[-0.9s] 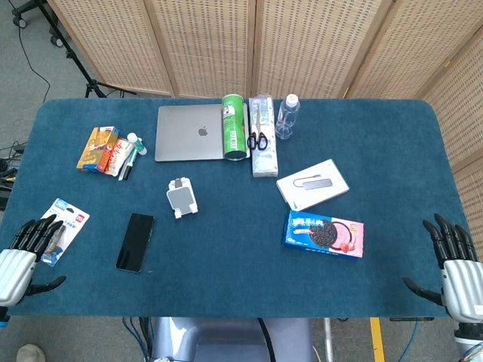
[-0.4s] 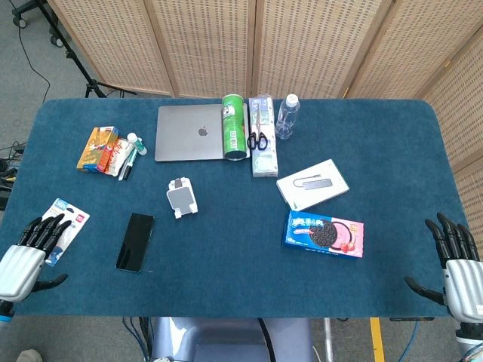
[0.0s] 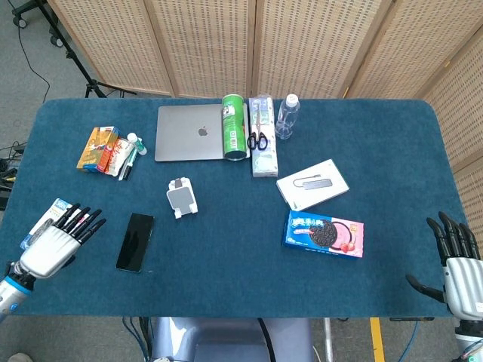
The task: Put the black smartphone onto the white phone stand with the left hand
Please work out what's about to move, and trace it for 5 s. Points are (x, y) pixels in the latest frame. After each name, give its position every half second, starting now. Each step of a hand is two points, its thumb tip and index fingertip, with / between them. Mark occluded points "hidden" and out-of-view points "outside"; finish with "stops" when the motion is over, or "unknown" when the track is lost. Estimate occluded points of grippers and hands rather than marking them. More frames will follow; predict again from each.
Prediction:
black smartphone: (135, 242) (135, 242) (138, 243) (147, 245) (153, 246) (153, 246) (153, 246) (153, 247) (151, 249) (153, 234) (162, 202)
left robot hand: (74, 257)/(105, 220) (103, 250)/(130, 221) (121, 251)/(149, 230) (141, 257)/(169, 238) (151, 260)/(184, 241) (144, 259)/(177, 239) (144, 262)/(180, 241) (144, 262)/(173, 244) (144, 262)/(170, 246) (147, 245)/(176, 234) (155, 210)/(179, 191)

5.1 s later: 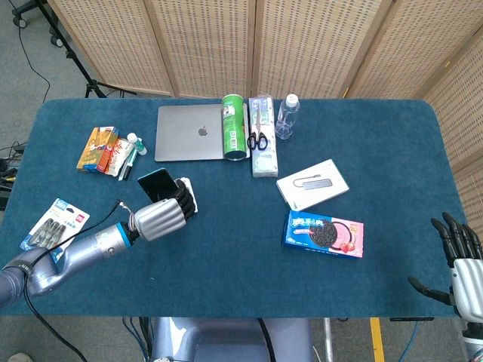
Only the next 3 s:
black smartphone: (164, 195) (175, 191) stops
left robot hand: (156, 202)/(179, 181) (162, 197)/(189, 178) (163, 195)/(191, 176) (164, 195)/(192, 176) (164, 196)/(194, 175) (165, 191)/(187, 170) (123, 211)/(135, 171)

